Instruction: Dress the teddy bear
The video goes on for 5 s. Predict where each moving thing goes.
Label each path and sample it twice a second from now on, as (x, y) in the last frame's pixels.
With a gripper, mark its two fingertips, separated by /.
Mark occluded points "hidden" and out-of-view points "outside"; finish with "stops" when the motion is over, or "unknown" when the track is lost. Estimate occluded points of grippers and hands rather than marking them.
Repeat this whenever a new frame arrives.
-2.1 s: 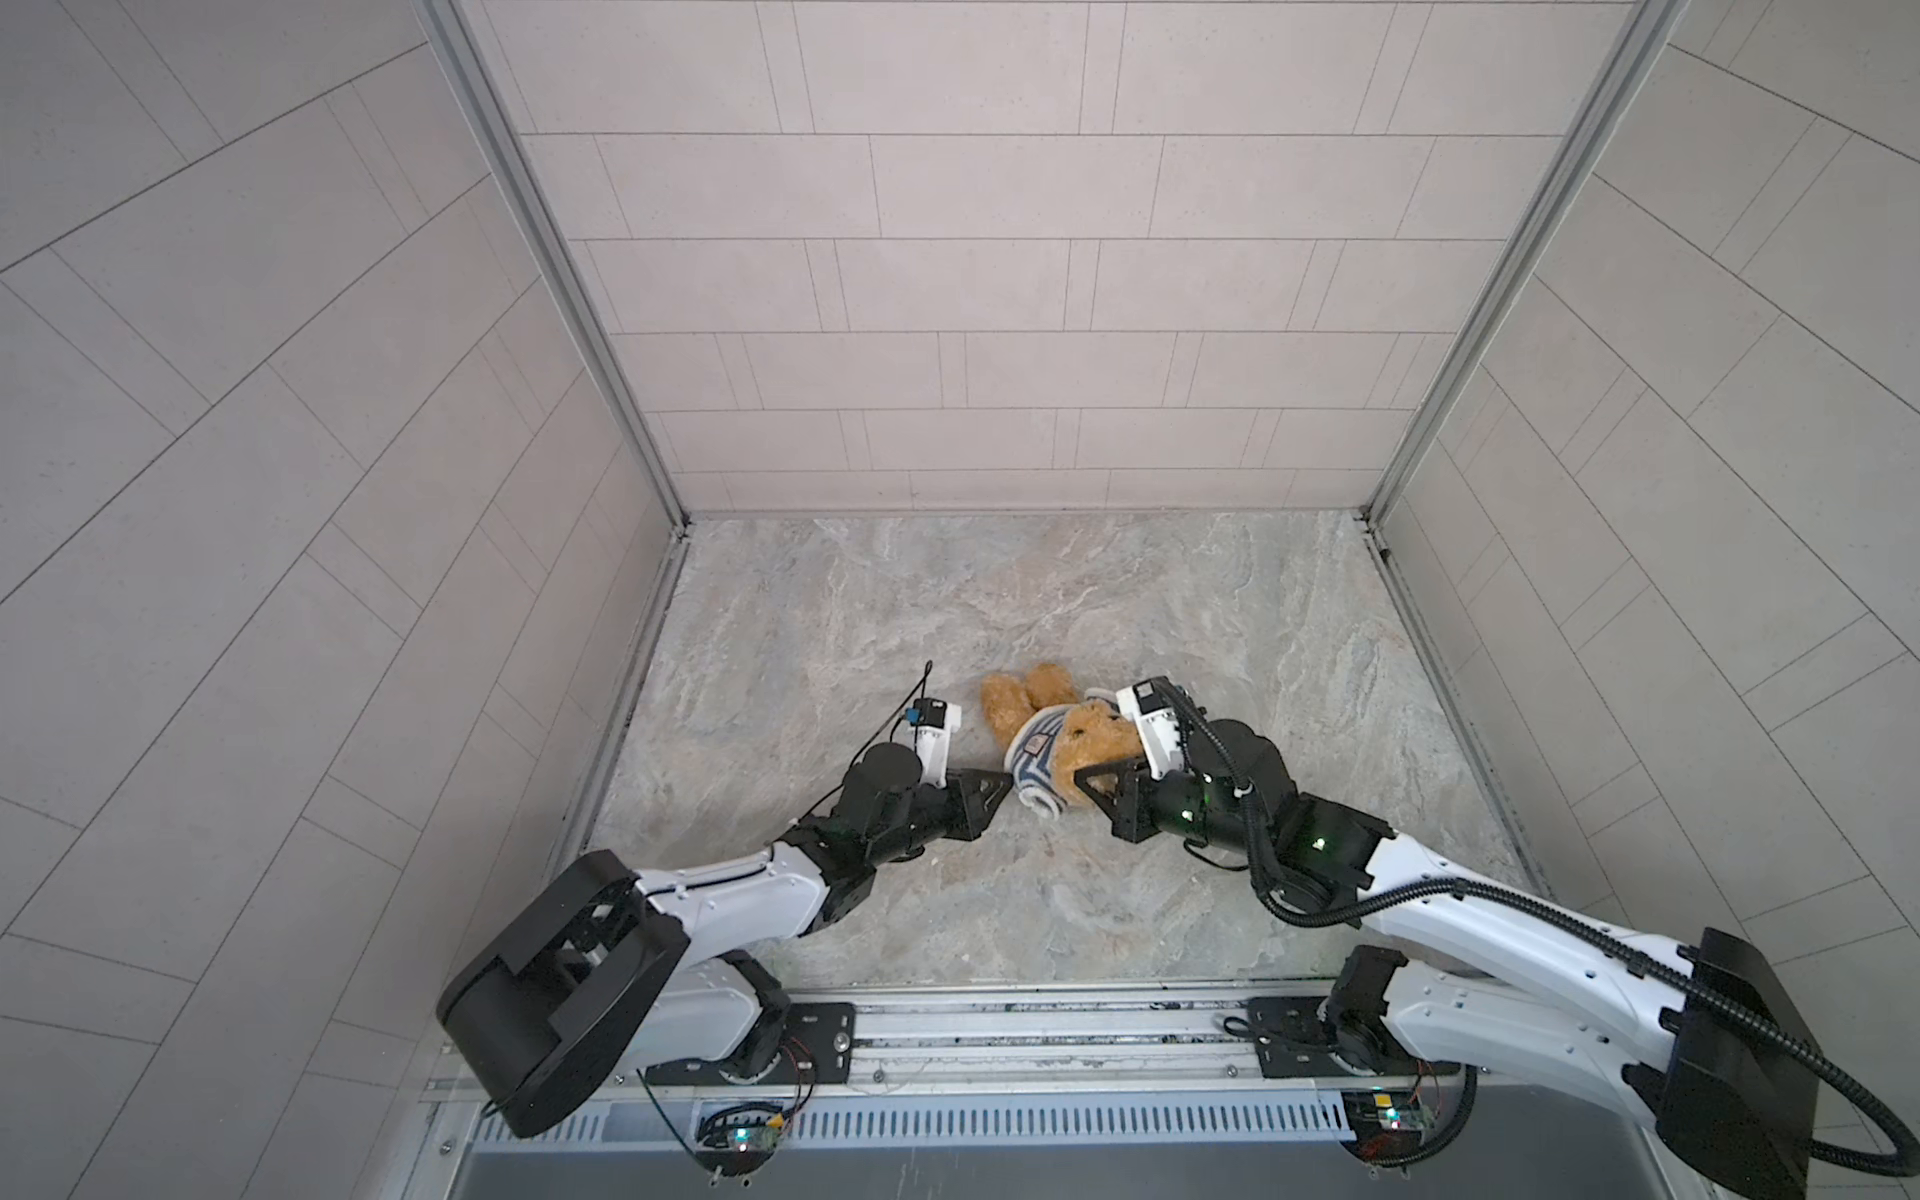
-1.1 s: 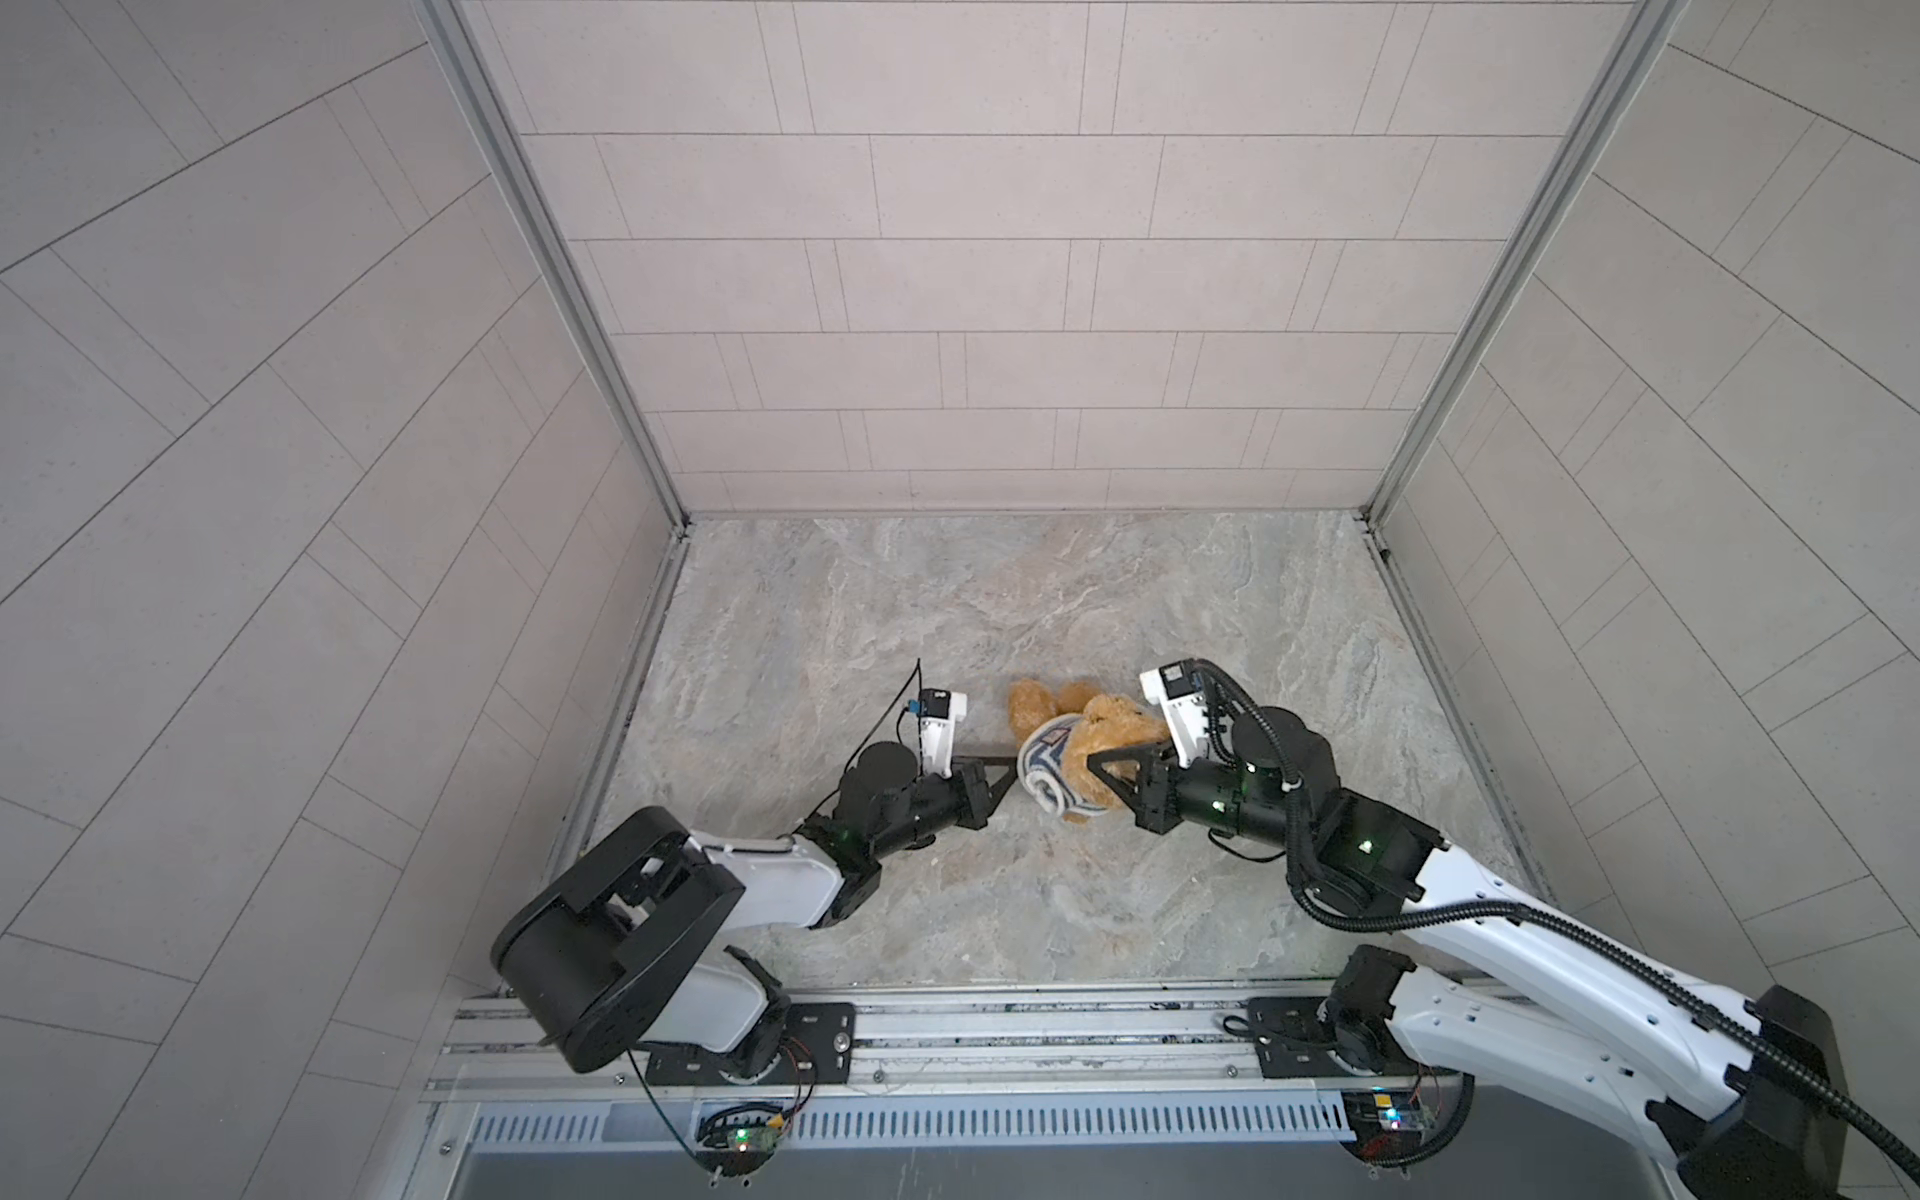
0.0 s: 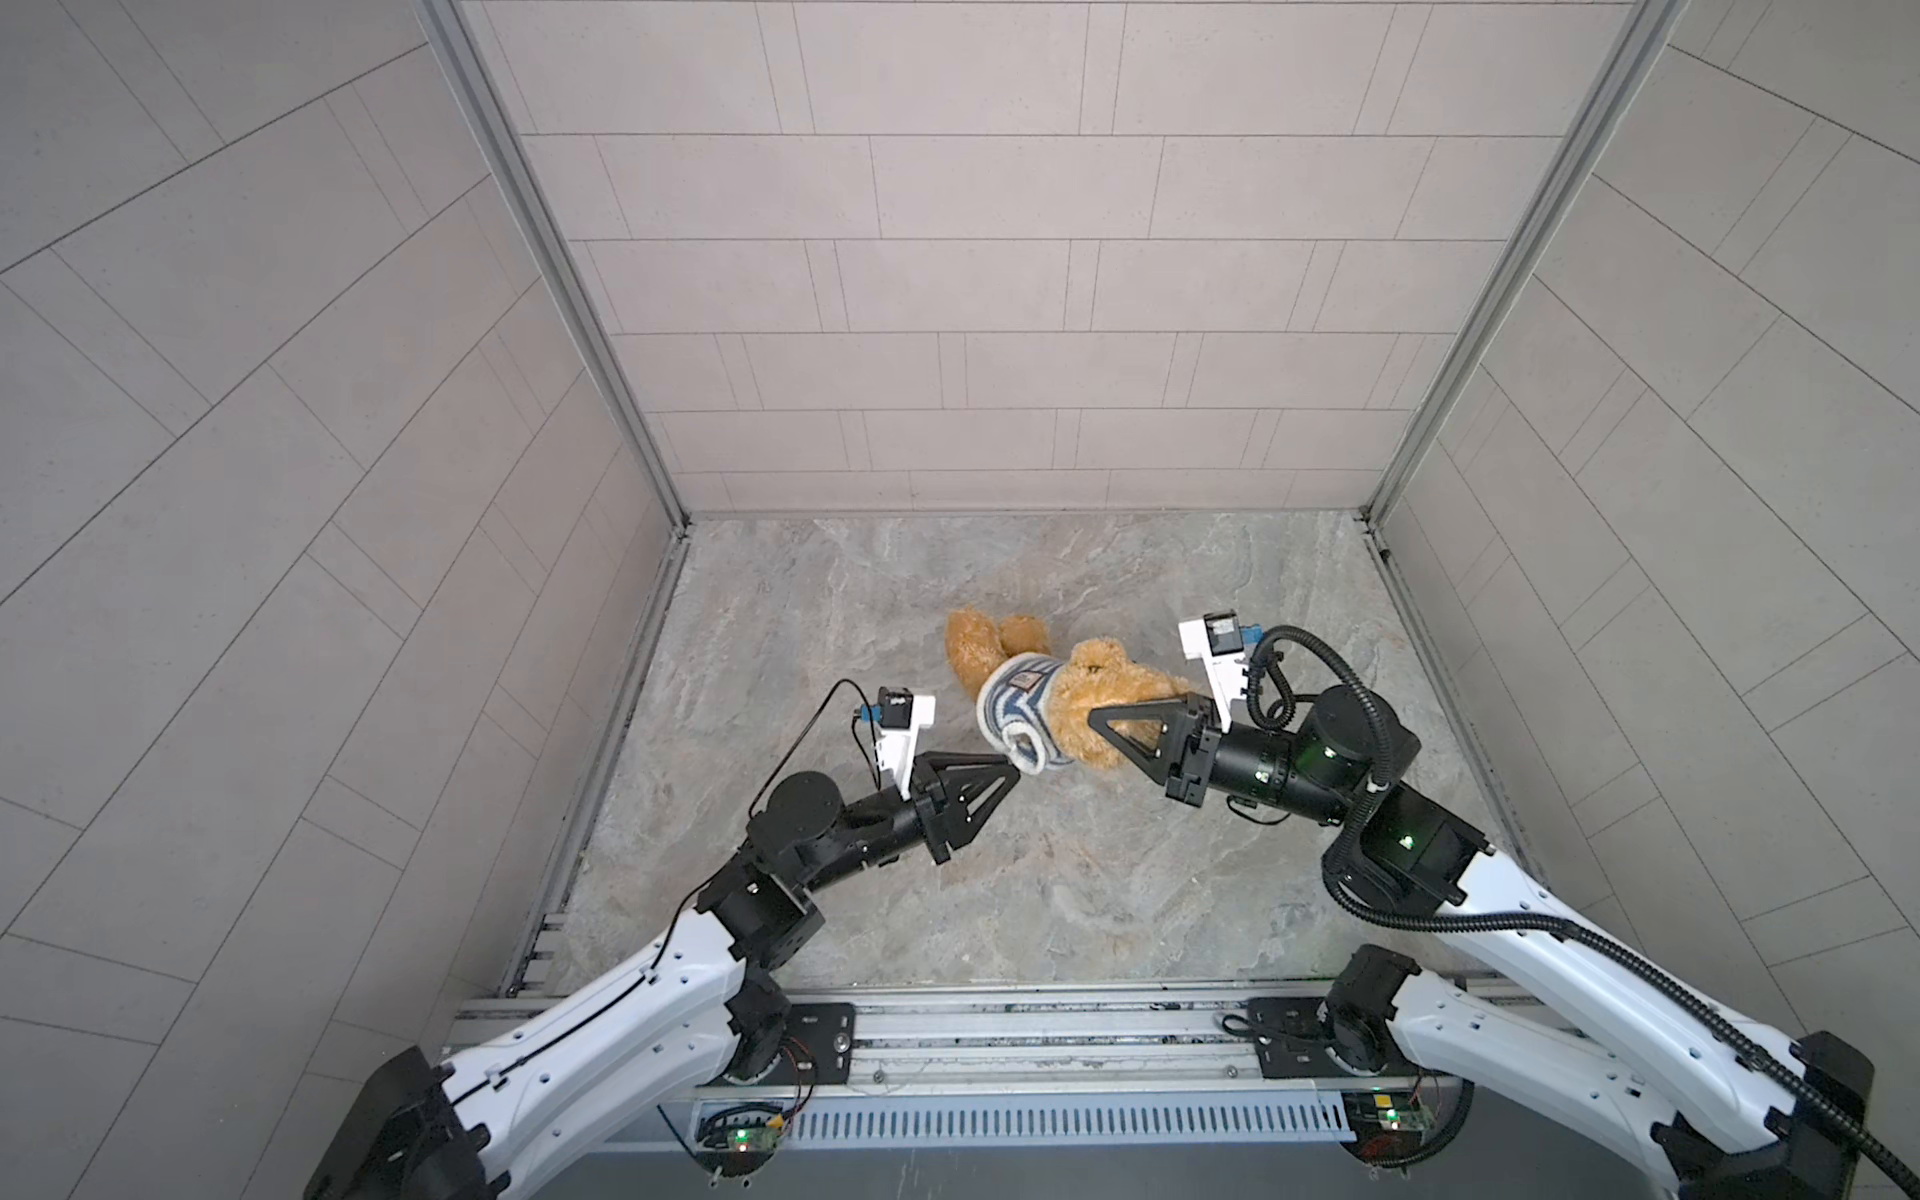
brown teddy bear: (1059, 693) (1059, 696) (1061, 700) (1063, 705) (1057, 705) (1061, 710) (1057, 742) (1059, 762) (1062, 777) (1062, 782) (1043, 751)
blue and white striped sweater: (1023, 711) (1023, 715) (1023, 719) (1017, 721) (1002, 718) (1006, 724) (1015, 755) (1025, 769) (1036, 779) (1043, 781) (1037, 759)
left gripper: (1017, 762)/(1020, 771) (1010, 755)/(1013, 769) (1002, 752)/(1005, 767) (980, 743)/(983, 754) (948, 726)/(951, 736) (949, 737)/(952, 744) (977, 758)/(978, 764) (999, 746)/(995, 760) (1017, 727)/(1009, 749) (1028, 710)/(1018, 740) (1007, 721)/(1001, 752)
right gripper: (1089, 711)/(1089, 720) (1093, 716)/(1093, 725) (1096, 722)/(1096, 731) (1104, 727)/(1104, 736) (1119, 731)/(1119, 740) (1132, 720)/(1134, 729) (1112, 743)/(1113, 752) (1111, 787)/(1112, 796) (1115, 833)/(1117, 842) (1123, 853)/(1126, 862) (1135, 770)/(1136, 779)

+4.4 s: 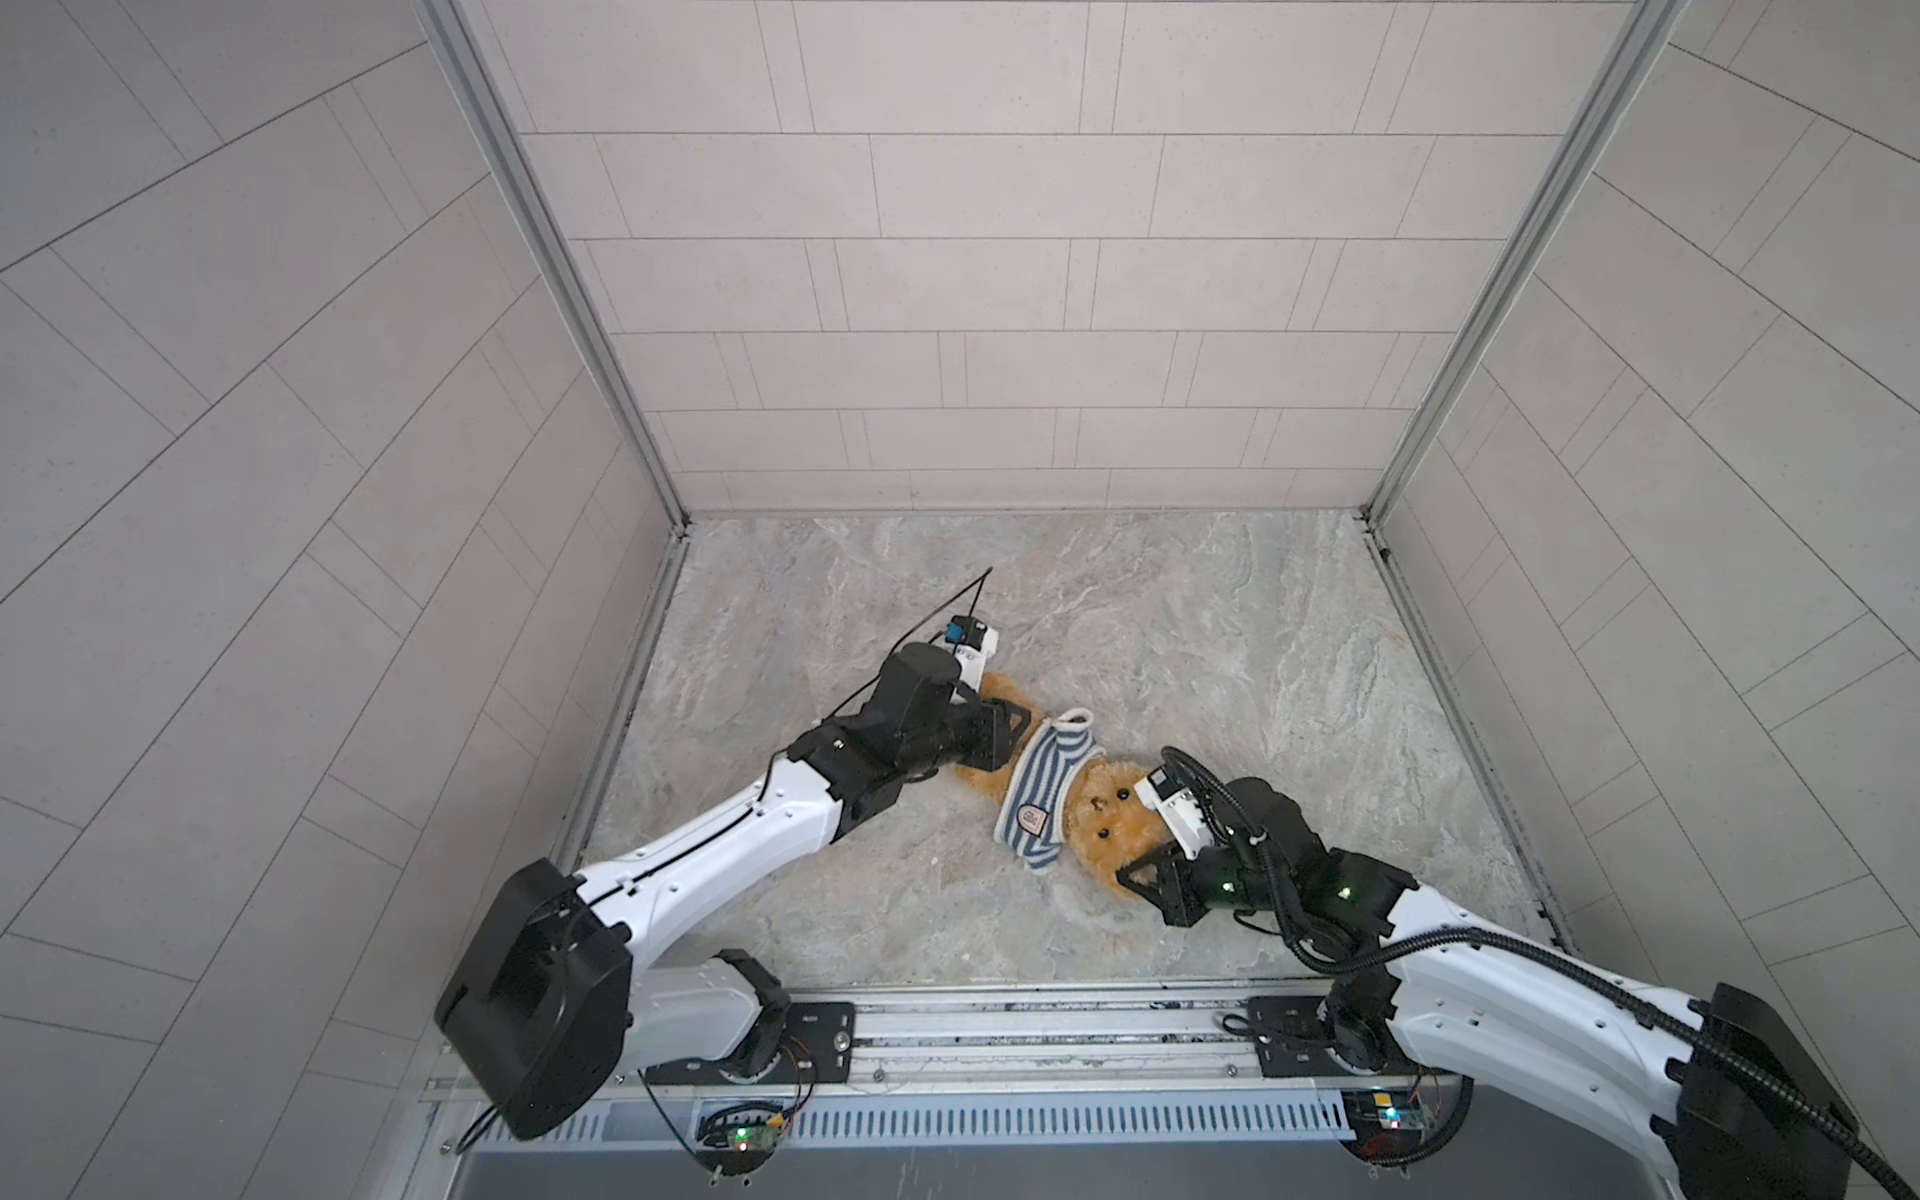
brown teddy bear: (1065, 789) (1050, 756) (1017, 732) (1043, 766) (1053, 780) (1048, 779) (1039, 777) (1027, 775) stops
blue and white striped sweater: (1044, 786) (1041, 762) (1020, 747) (1048, 775) (1057, 786) (1050, 785) (1038, 783) (1025, 779) stops
left gripper: (1032, 711)/(1020, 741) (1014, 708)/(1008, 738) (978, 771)/(972, 807) (989, 780)/(987, 796) (989, 767)/(986, 779) (986, 783)/(981, 799) (987, 828)/(983, 845) (988, 842)/(983, 856) (978, 830)/(978, 840) (978, 795)/(976, 812) (977, 769)/(974, 793)
right gripper: (1119, 870)/(1122, 879) (1140, 786)/(1140, 795) (1116, 705)/(1119, 714) (1103, 748)/(1106, 757) (1103, 776)/(1106, 785) (1108, 802)/(1111, 811) (1099, 815)/(1101, 824) (1050, 791)/(1052, 800) (1037, 786)/(1037, 795) stops

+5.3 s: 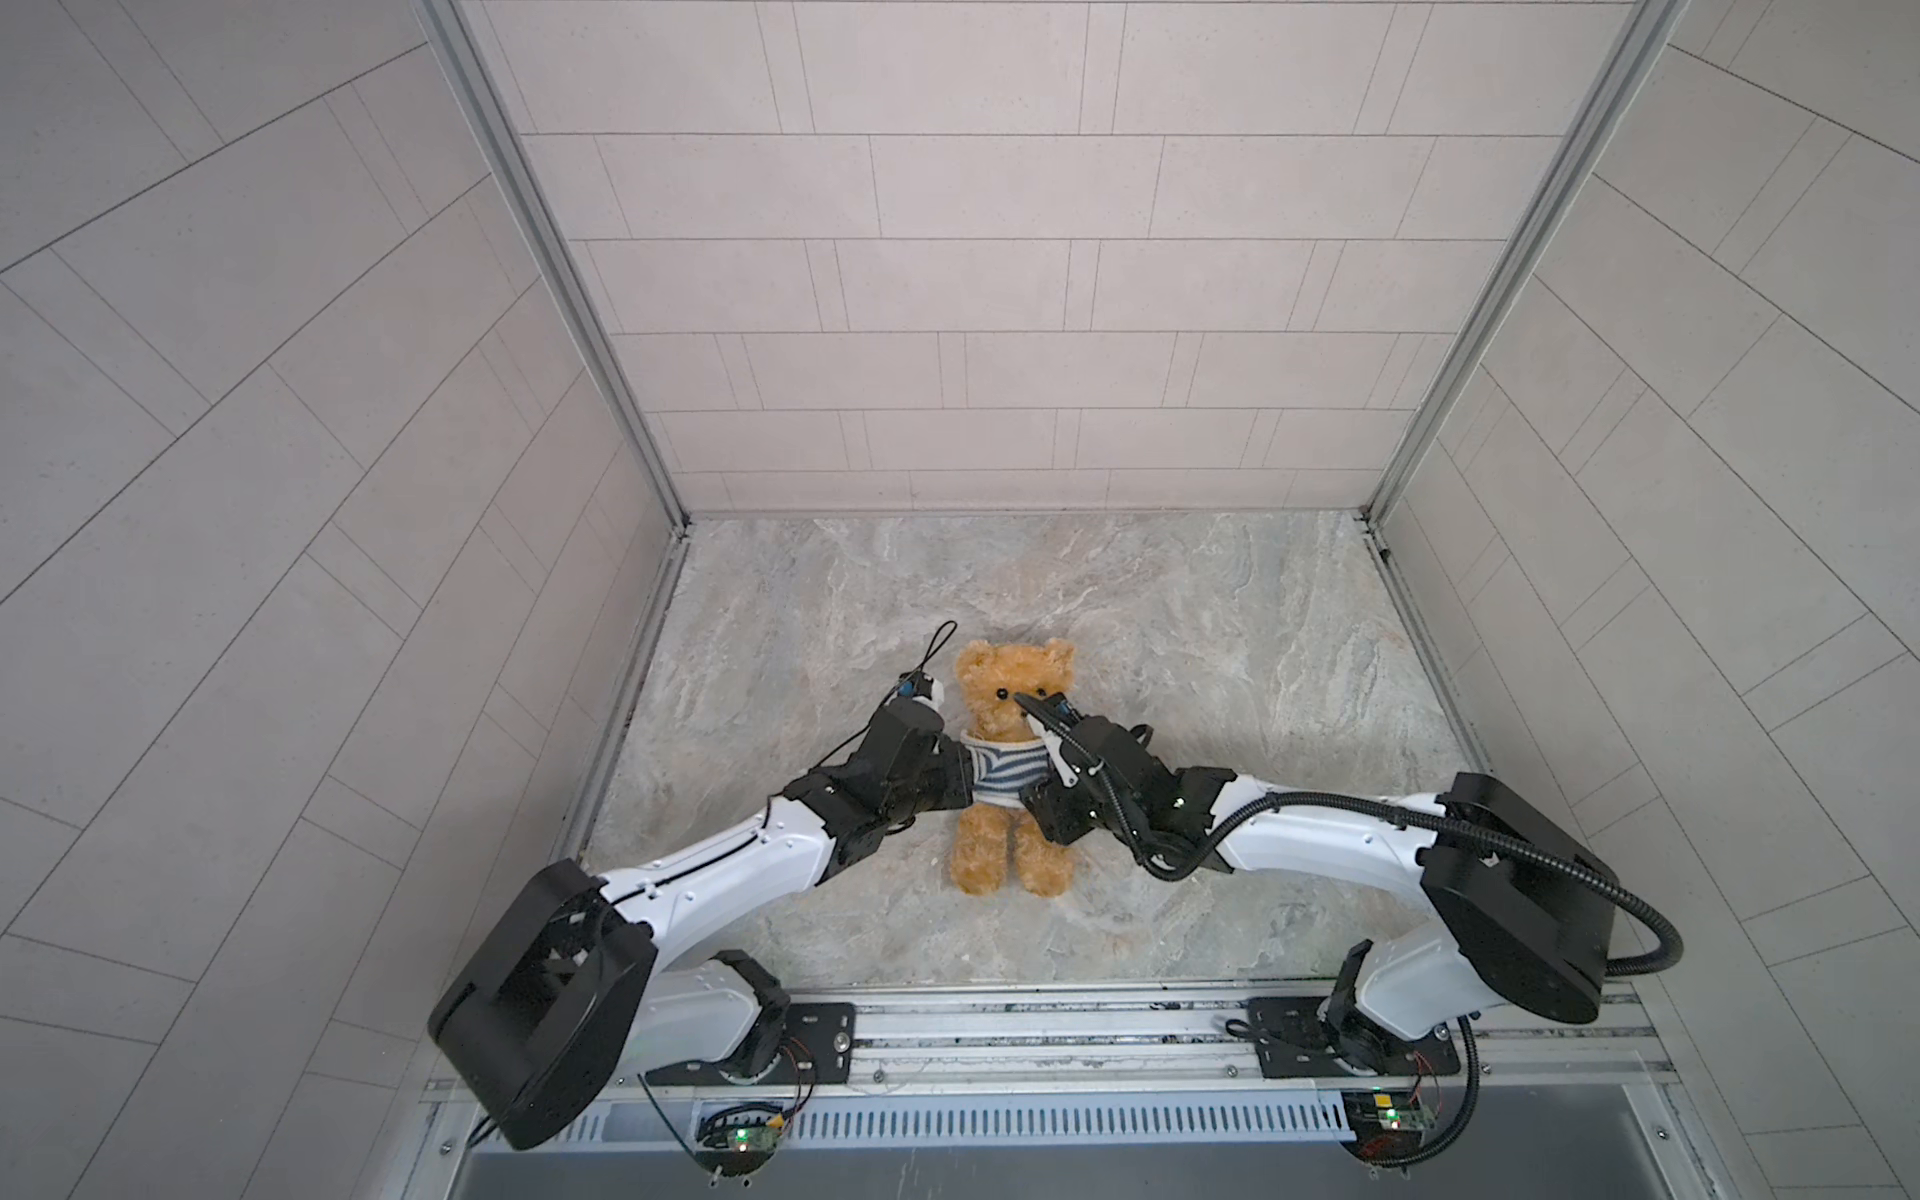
left gripper: (975, 762)/(972, 789) (968, 767)/(967, 789) (970, 781)/(970, 794) (972, 801)/(972, 810) (978, 814)/(978, 822) (984, 828)/(984, 834) (977, 832)/(977, 838) (977, 829)/(977, 836) stops
right gripper: (1020, 789)/(1023, 798) (1022, 787)/(1025, 796) (1037, 782)/(1040, 791) (1065, 783)/(1065, 792) (1046, 795)/(1047, 804) (1026, 807)/(1029, 816) (1030, 804)/(1033, 813) (1035, 799)/(1036, 811) (1012, 824)/(1012, 837) stops

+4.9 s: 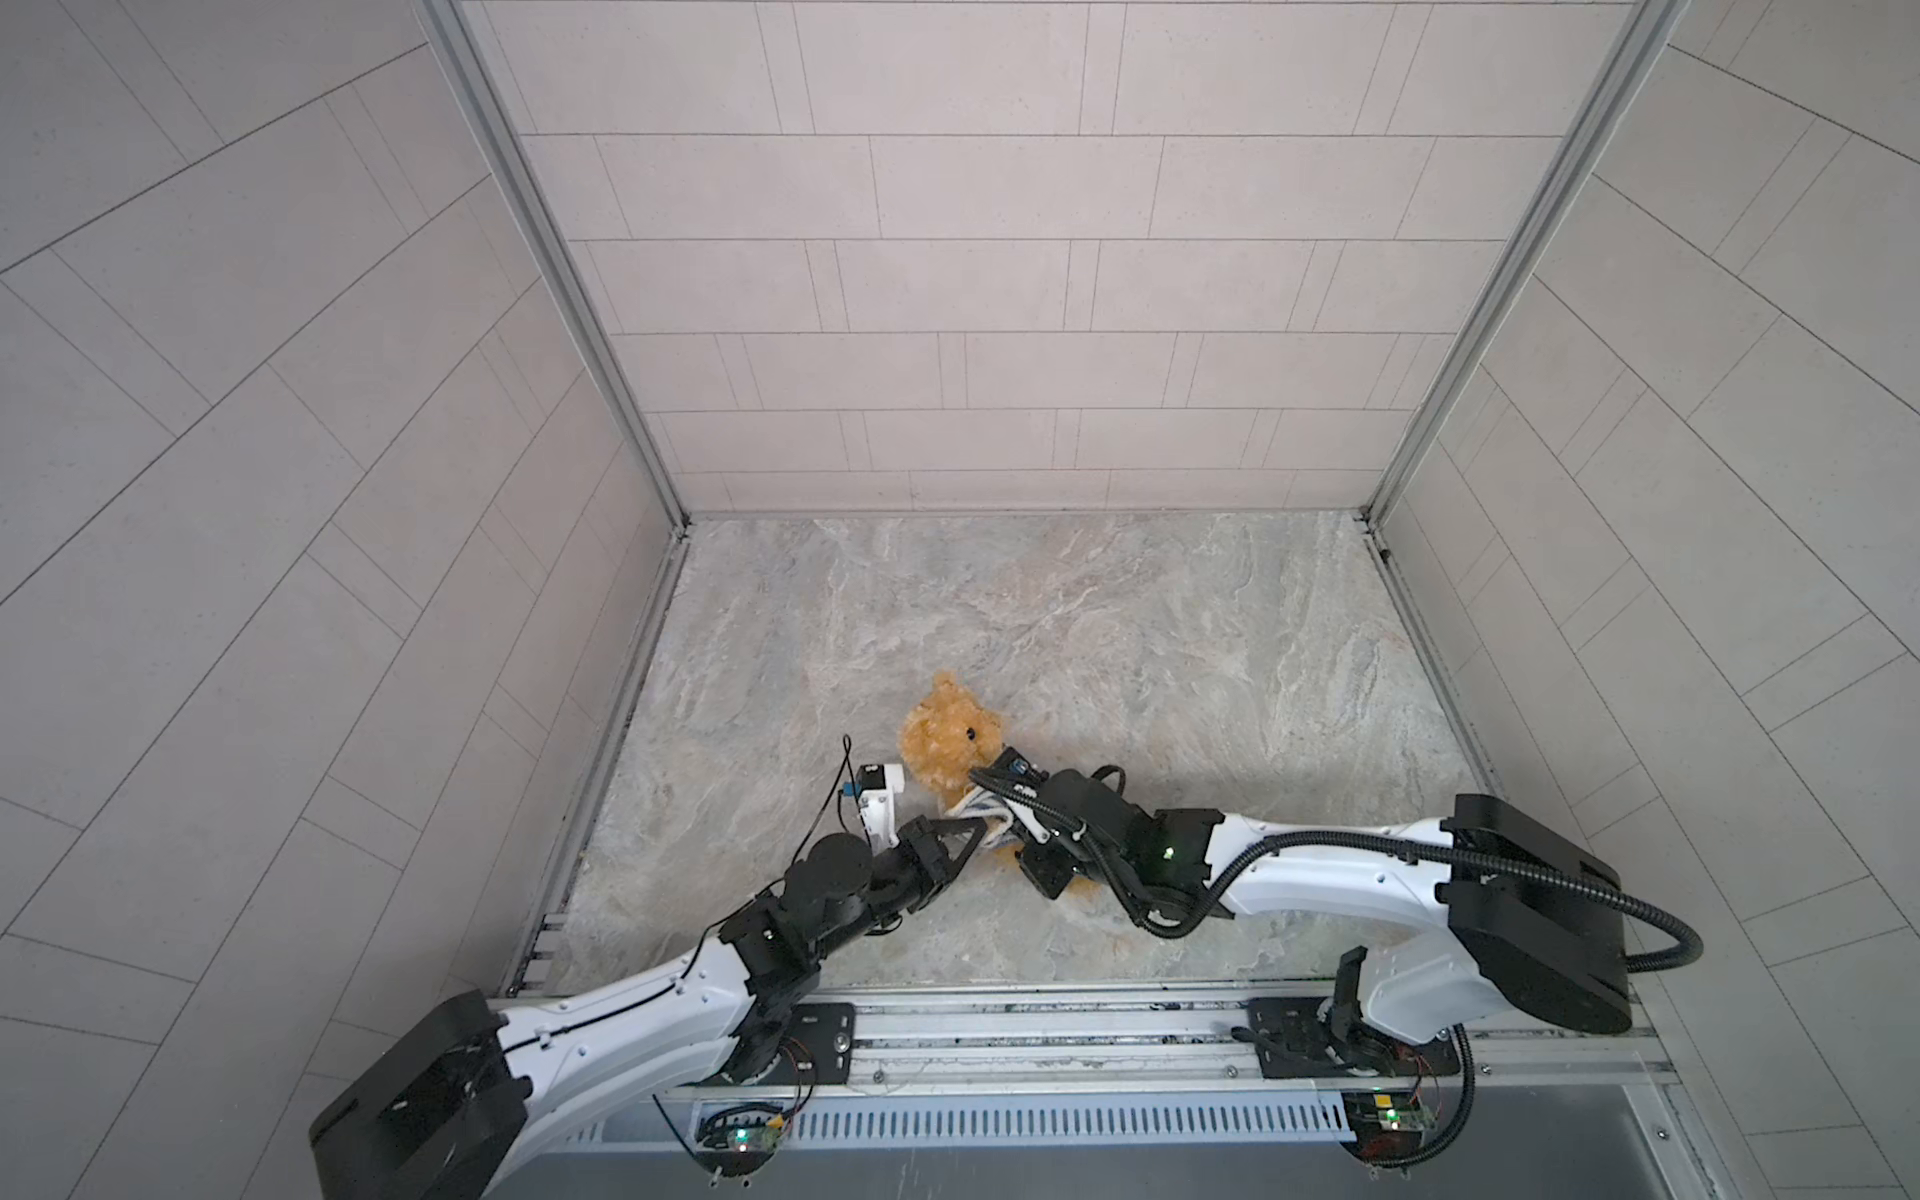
right gripper: (1014, 843)/(1017, 855) (1011, 798)/(1014, 810) (1013, 829)/(1015, 839) (1007, 870)/(1008, 882) (1009, 857)/(1013, 868) (1031, 823)/(1033, 832) (1030, 838)/(1032, 847) (1009, 853)/(1012, 863) (1015, 848)/(1018, 860) stops

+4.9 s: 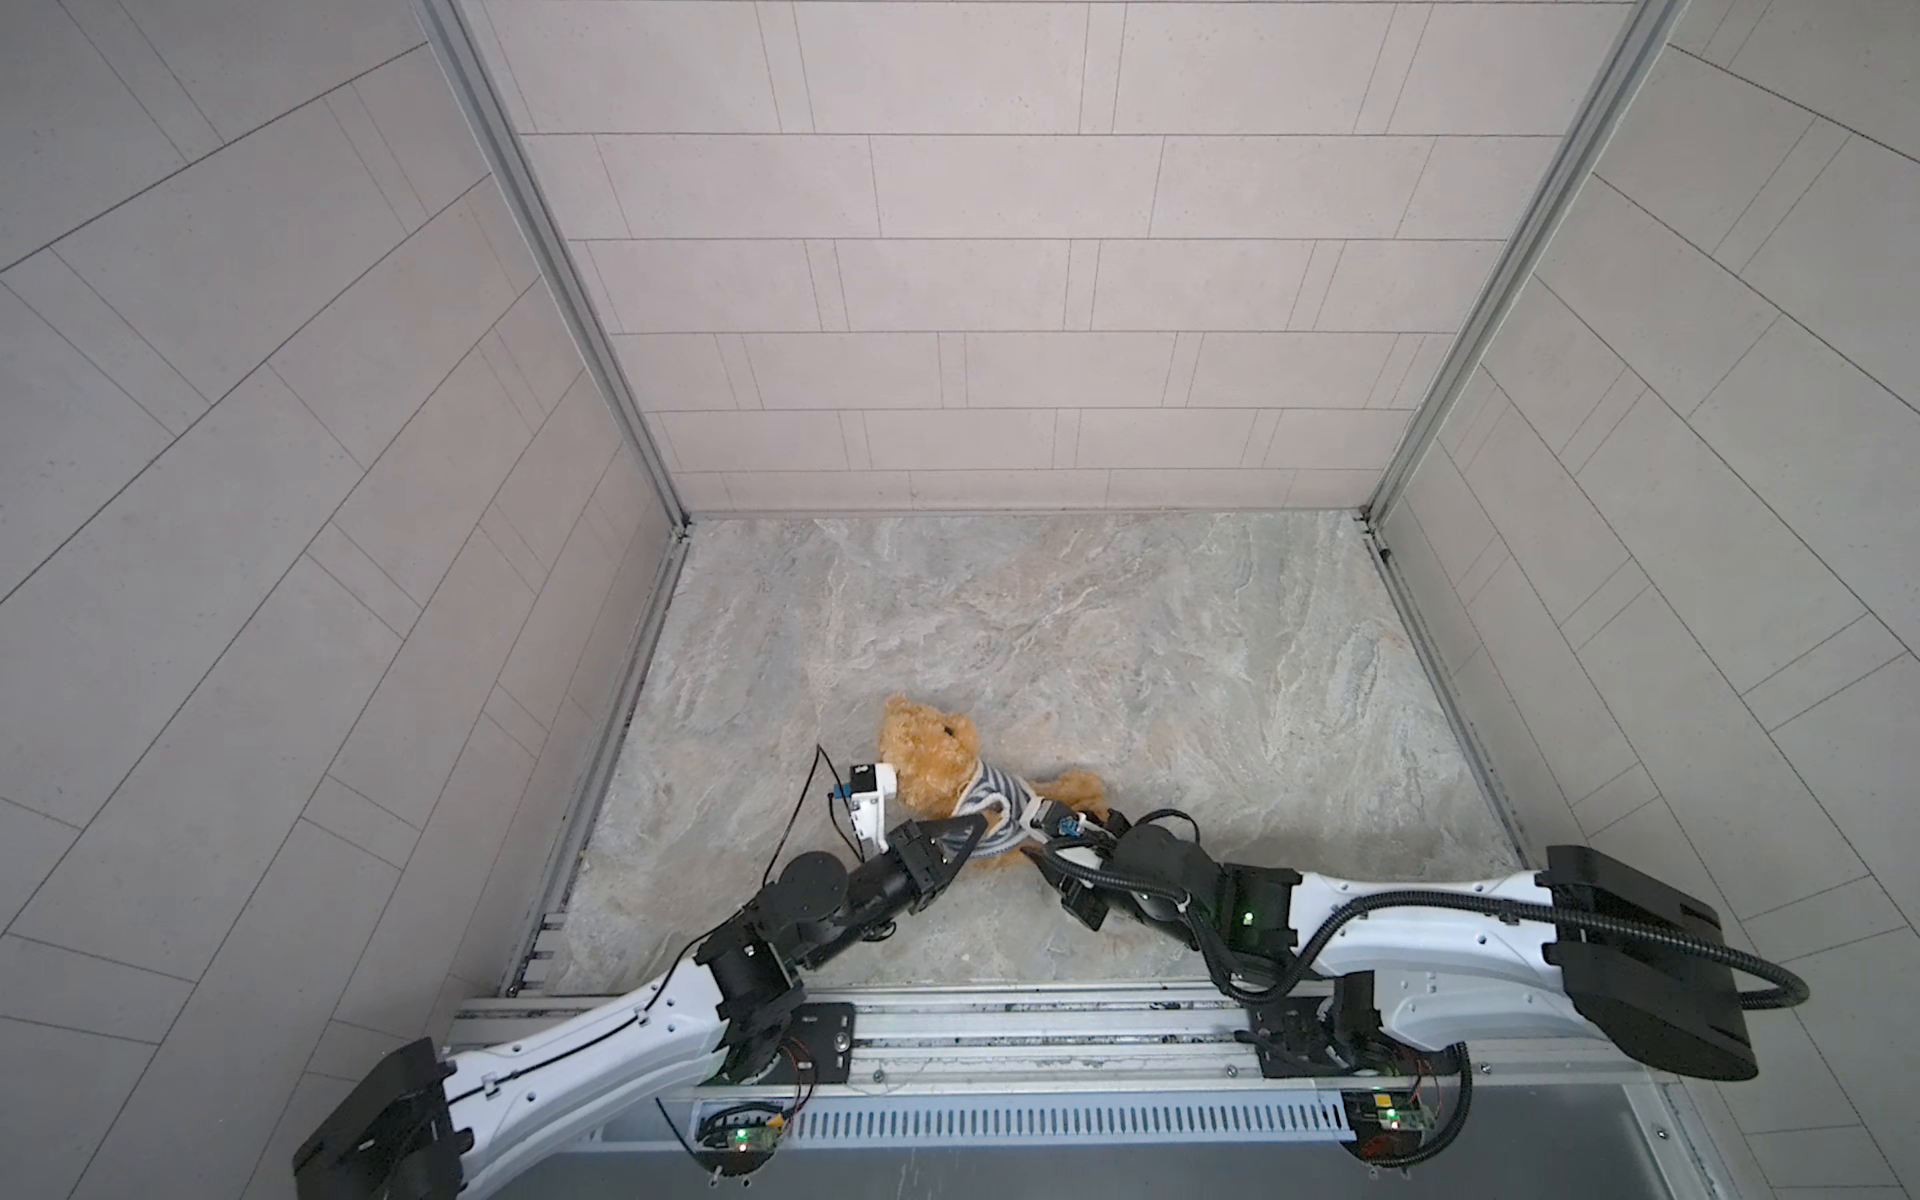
left gripper: (984, 816)/(987, 822) (988, 816)/(989, 824) (984, 816)/(987, 825) (981, 809)/(982, 818) (981, 807)/(984, 815) (977, 804)/(980, 810) (970, 806)/(973, 815) (960, 820)/(960, 830) (949, 834)/(947, 846) (951, 842)/(948, 855) (973, 838)/(970, 855)
right gripper: (1023, 843)/(1026, 852) (1035, 831)/(1038, 840) (1056, 798)/(1056, 807) (1057, 822)/(1058, 831) (1012, 832)/(1014, 841) (1019, 814)/(1019, 823) (1027, 803)/(1027, 812) (1012, 820)/(1013, 829) (996, 836)/(999, 845) (986, 846)/(989, 855) (984, 846)/(987, 855)

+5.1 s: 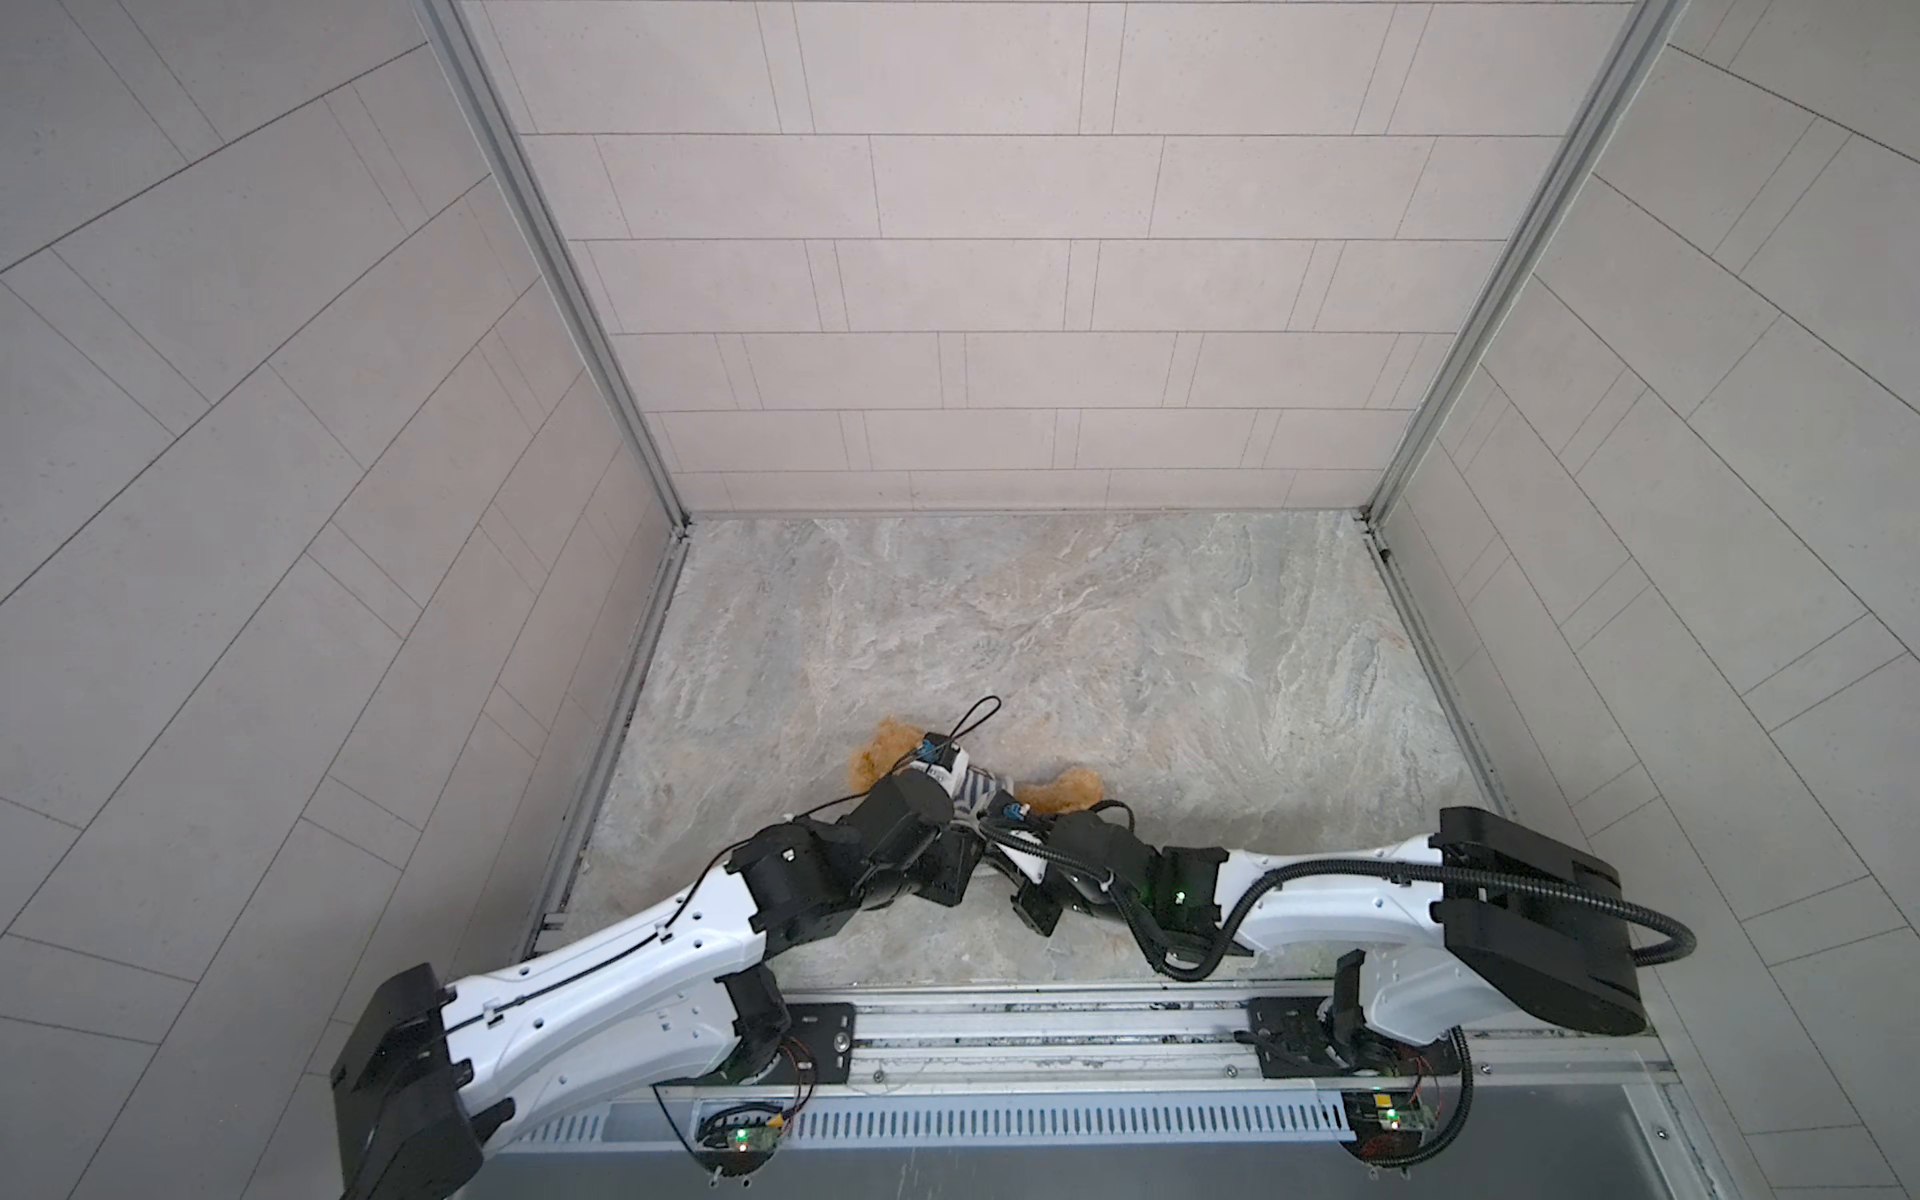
blue and white striped sweater: (972, 813) (972, 813) (972, 813) (984, 816) (990, 825) (996, 834) (994, 834) (1008, 827) (1002, 819) (982, 811) (981, 810)
left gripper: (978, 837)/(975, 855) (966, 831)/(963, 849) (978, 834)/(975, 852) (963, 822)/(960, 837) (972, 825)/(969, 840) (975, 810)/(975, 822) stops
right gripper: (984, 846)/(987, 855) (981, 846)/(984, 855) (984, 846)/(987, 855) (1005, 843)/(1008, 852) (1023, 837)/(1026, 846) (1007, 868)/(1010, 877) (998, 843)/(1001, 852) (1022, 847)/(1025, 856) (1008, 864)/(1011, 873) (996, 839)/(999, 848) (1005, 837)/(1008, 846)

